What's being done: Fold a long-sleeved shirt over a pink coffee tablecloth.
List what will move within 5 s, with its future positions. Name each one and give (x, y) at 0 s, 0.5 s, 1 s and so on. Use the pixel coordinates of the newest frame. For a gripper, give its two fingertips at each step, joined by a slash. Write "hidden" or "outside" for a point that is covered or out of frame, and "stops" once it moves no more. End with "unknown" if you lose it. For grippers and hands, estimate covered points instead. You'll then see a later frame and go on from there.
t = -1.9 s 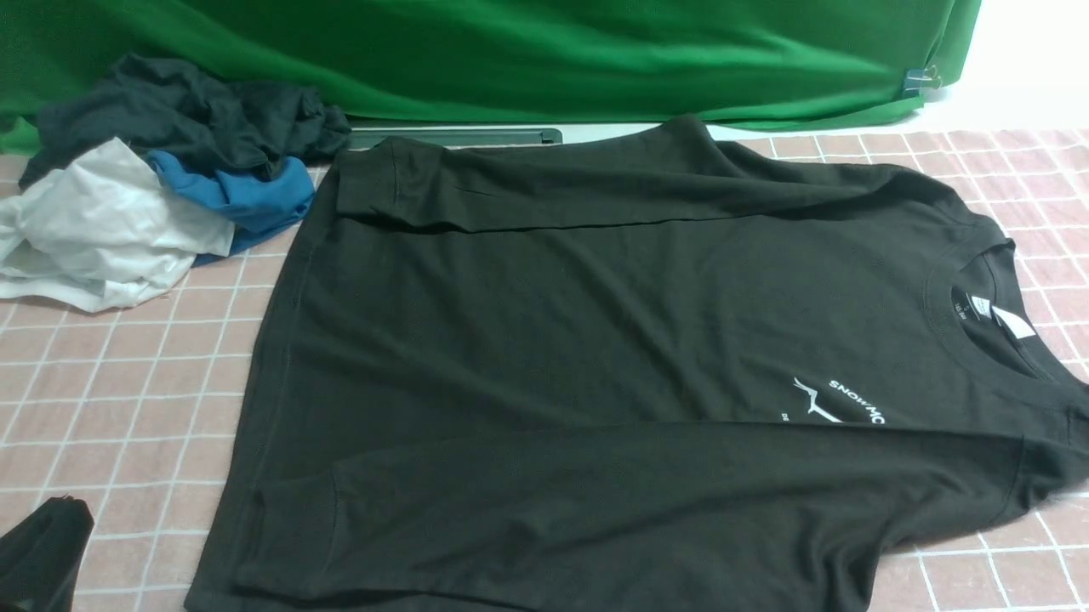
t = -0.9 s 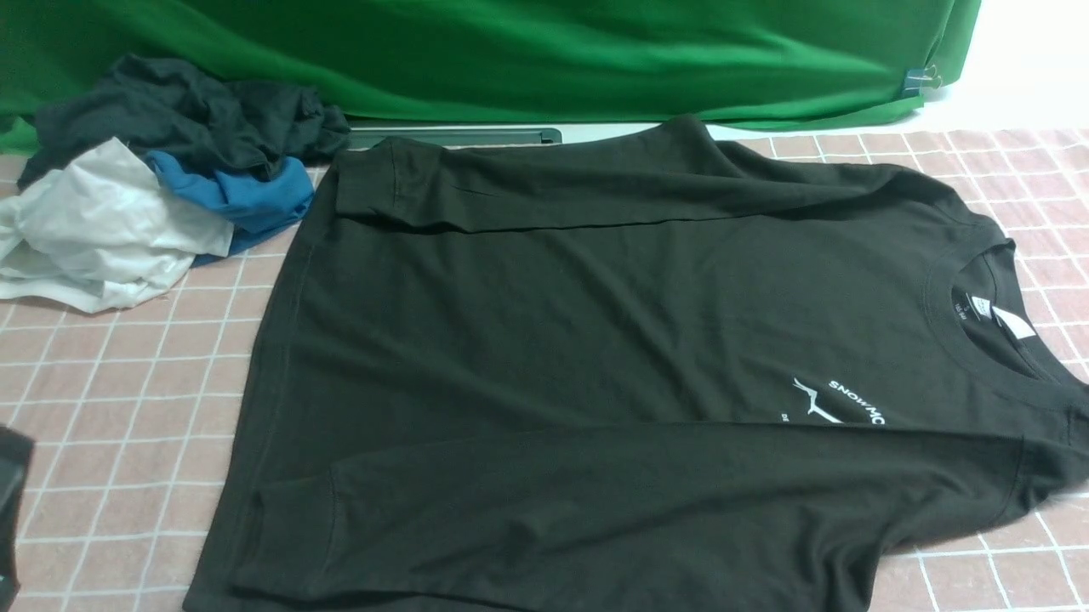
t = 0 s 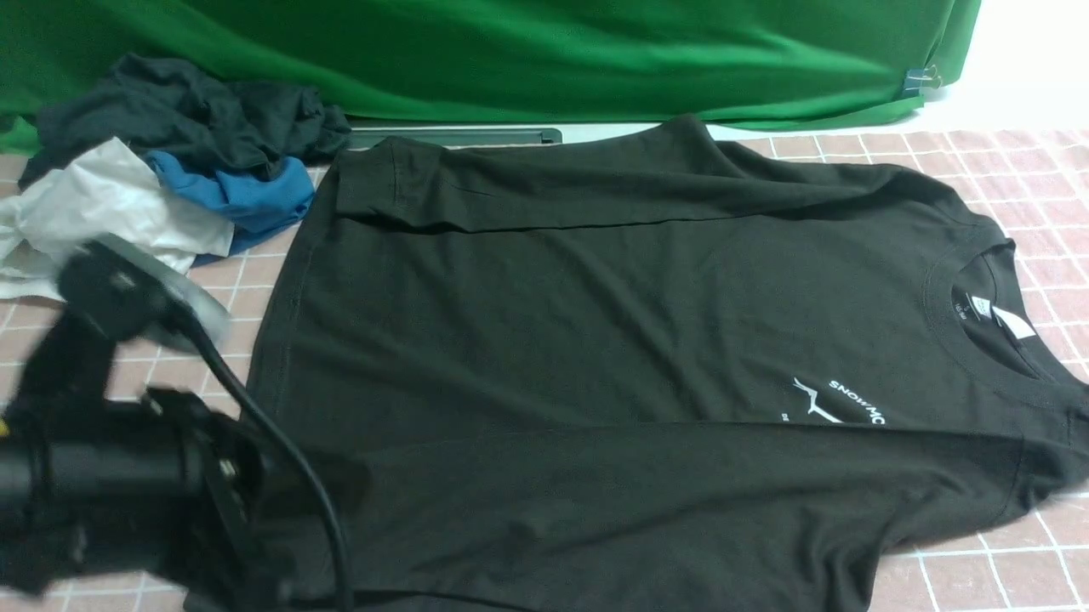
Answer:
robot's left gripper: (346, 477)/(348, 479) (356, 526)/(358, 528) (324, 491)/(333, 497) (318, 459)/(350, 491) (334, 479)/(339, 483) (340, 348)/(346, 352) (365, 287)/(371, 291) (349, 275)/(361, 283) (310, 212)/(359, 243) (381, 206)/(390, 225) (386, 185)/(399, 225)
robot's right gripper: outside outside outside outside outside outside outside outside outside (997, 264)/(1037, 243) (1002, 280)/(1042, 258)

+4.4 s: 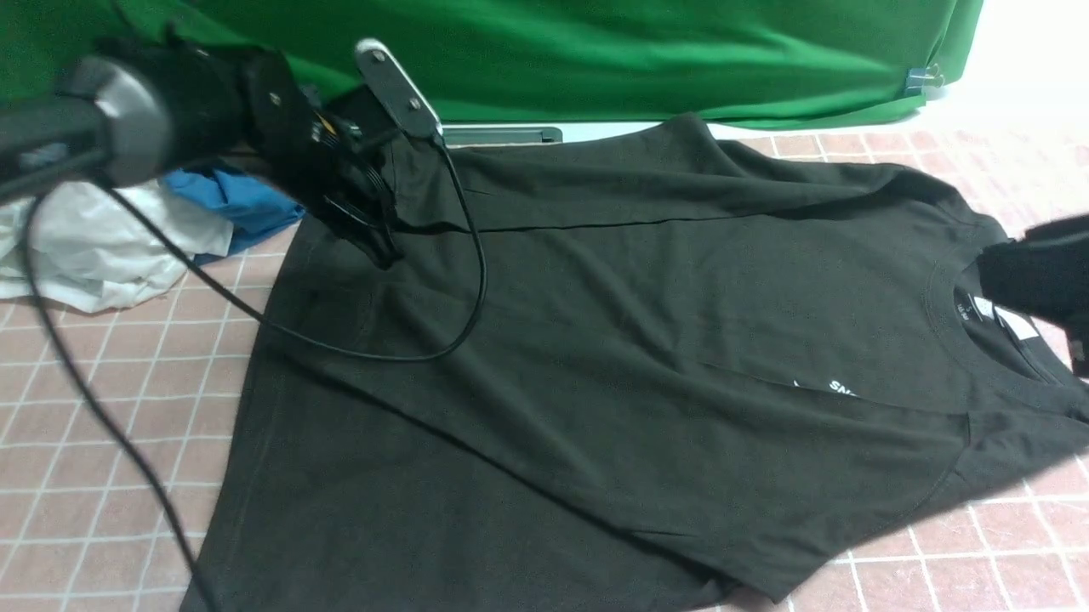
robot's left gripper: (382, 213)/(387, 220) (382, 186)/(398, 230) (389, 207)/(390, 210) (361, 244)/(362, 248) (369, 331)/(373, 341) (337, 343)/(358, 387) outside (260, 589)/outside (248, 564)/outside (248, 534)/(248, 539) (249, 507)/(251, 511)
robot's right gripper: (999, 272)/(1039, 251) (1002, 279)/(1042, 258) (1004, 283)/(1042, 262) (1004, 286)/(1043, 265) (1007, 296)/(1044, 273) (1011, 313)/(1048, 288) (1010, 321)/(1046, 295) (1000, 326)/(1035, 300) (998, 319)/(1033, 294) (998, 319)/(1033, 293) (936, 497)/(953, 452)

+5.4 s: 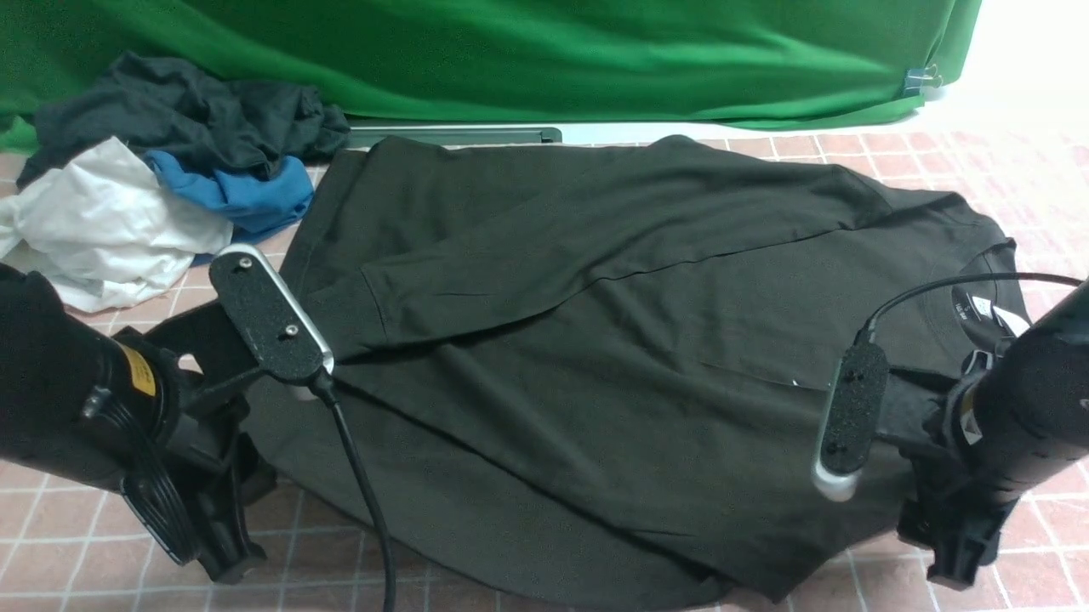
black long-sleeved shirt: (630, 365) (630, 365) (630, 365) (649, 389) (648, 362) (650, 320) (655, 277) stops
robot's left gripper: (252, 478)/(255, 482) (253, 475)/(255, 479) (251, 489)/(253, 493) (197, 511)/(200, 516) (271, 358)/(274, 361) (296, 188)/(299, 191) (316, 158)/(319, 160) (312, 171)/(326, 180) (321, 118)/(337, 125) (426, 137)/(427, 138) (348, 289)/(350, 291)
robot's right gripper: (918, 533)/(930, 466) (921, 511)/(938, 455) (926, 503)/(929, 494) (1033, 559)/(1037, 555) (959, 398)/(963, 395) (954, 253)/(958, 251) (897, 187)/(901, 185) (865, 170)/(909, 150) (757, 230)/(763, 227) (715, 190)/(719, 188) (777, 108)/(786, 106)

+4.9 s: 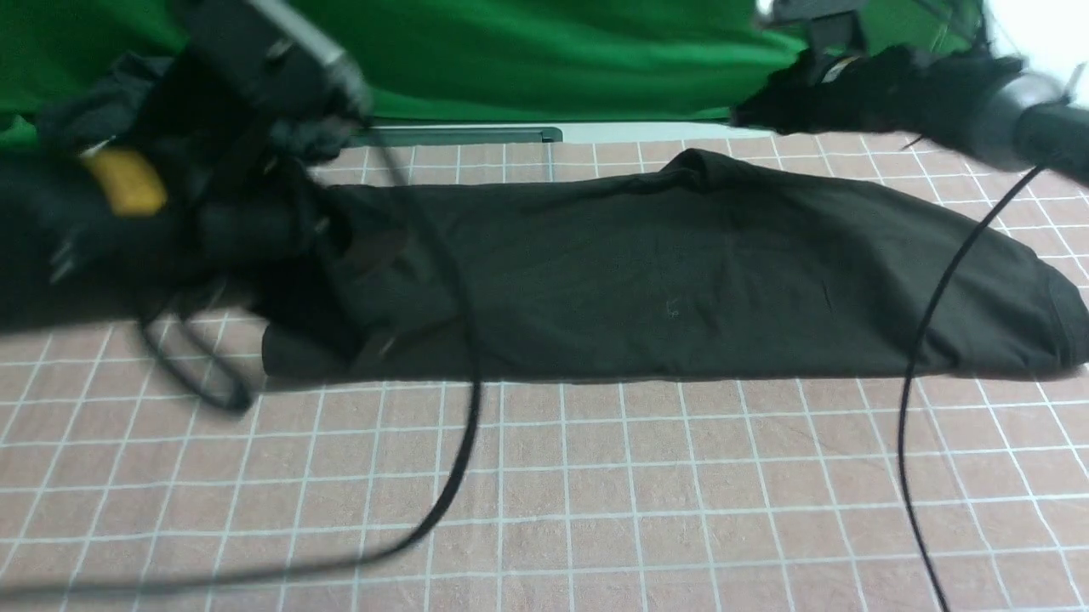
black long-sleeved shirt: (660, 284) (660, 284) (660, 284) (660, 284) (660, 284) (660, 284) (684, 281) (714, 277) (686, 273) (606, 269) (591, 278)
robot's left gripper: (388, 230)/(390, 231) (328, 359)/(330, 361) (319, 388)/(321, 390) (286, 324)/(288, 326) (262, 306)/(265, 308) (260, 281)/(263, 283) (261, 269)/(264, 272) (247, 197)/(250, 200) stops
robot's right gripper: (760, 102)/(768, 100) (687, 197)/(696, 194) (736, 114)/(750, 113) (957, 133)/(975, 131) (1035, 263)/outside (1018, 305)/(1080, 321) (1023, 292)/(1030, 292) outside (864, 22)/(871, 23) (585, 76)/(591, 76) (483, 145)/(488, 146)

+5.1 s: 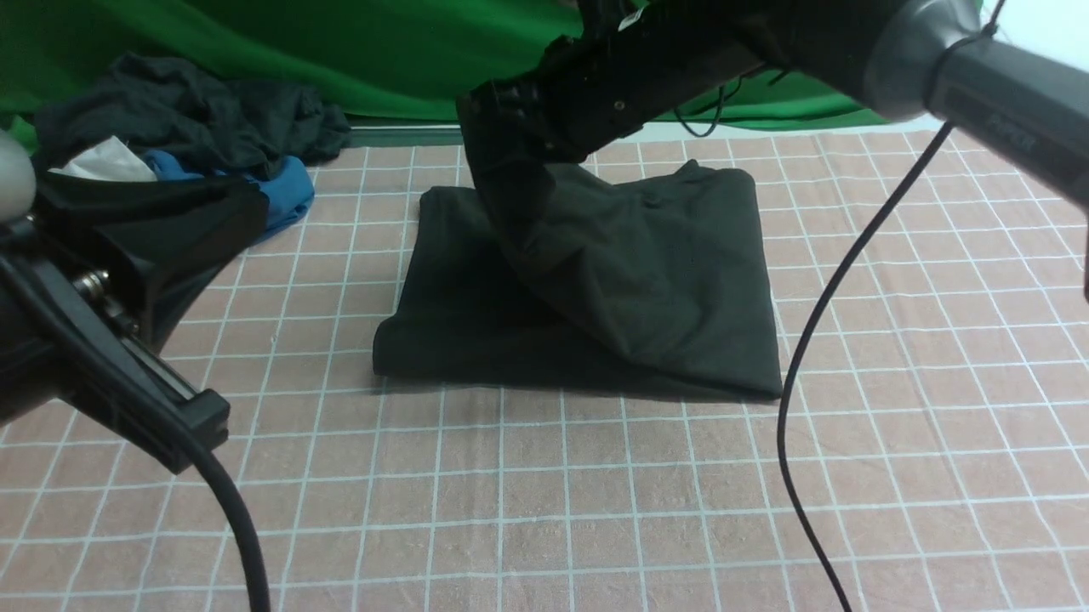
robot's left gripper: (244, 204)/(247, 206) (249, 221)/(252, 223) (249, 221)/(252, 223) (251, 226)/(254, 229) (251, 229)/(254, 231) (239, 239)/(242, 242) (138, 338)/(141, 341) (128, 332)/(132, 335) (130, 336)/(134, 338) (103, 303)/(107, 306) (16, 375)/(20, 378)
robot's right gripper: (475, 160)/(481, 160) (377, 149)/(436, 162) (540, 220)/(542, 219) (492, 362)/(494, 361) (409, 330)/(412, 329) (508, 221)/(512, 219) (762, 309)/(766, 309) (745, 140)/(795, 144) (718, 208)/(757, 214) (726, 193)/(742, 195) (827, 110)/(845, 107)

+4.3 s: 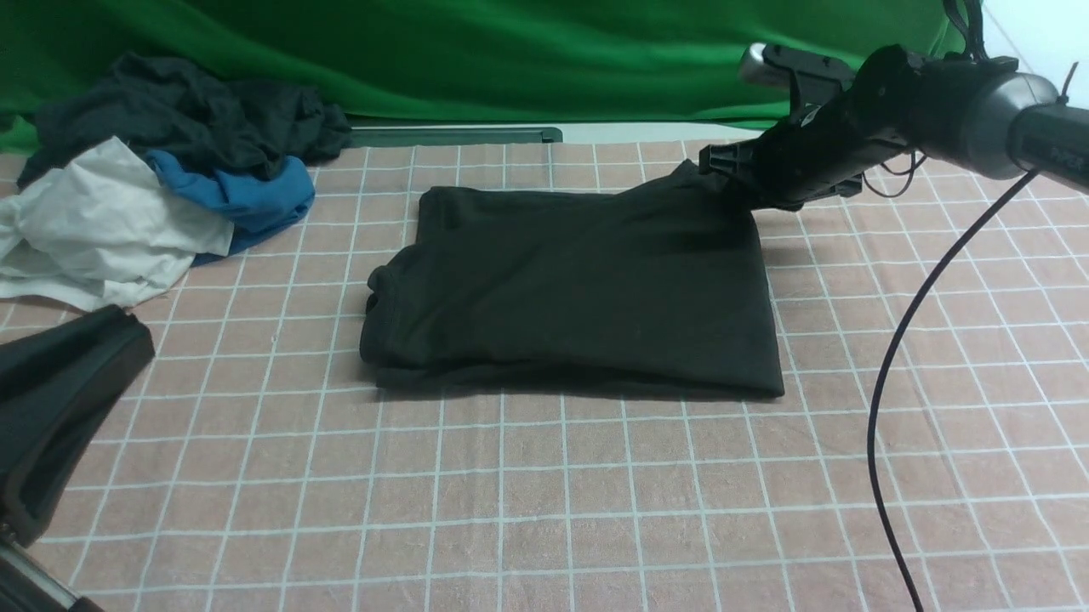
robot's left gripper: (125, 331)/(129, 333) (62, 302)/(66, 304) (22, 454)/(26, 457) (31, 463)/(35, 466) stops
robot's right gripper: (728, 199)/(736, 200) (749, 144)/(791, 142) (933, 104)/(953, 102) outside outside outside outside outside outside outside outside

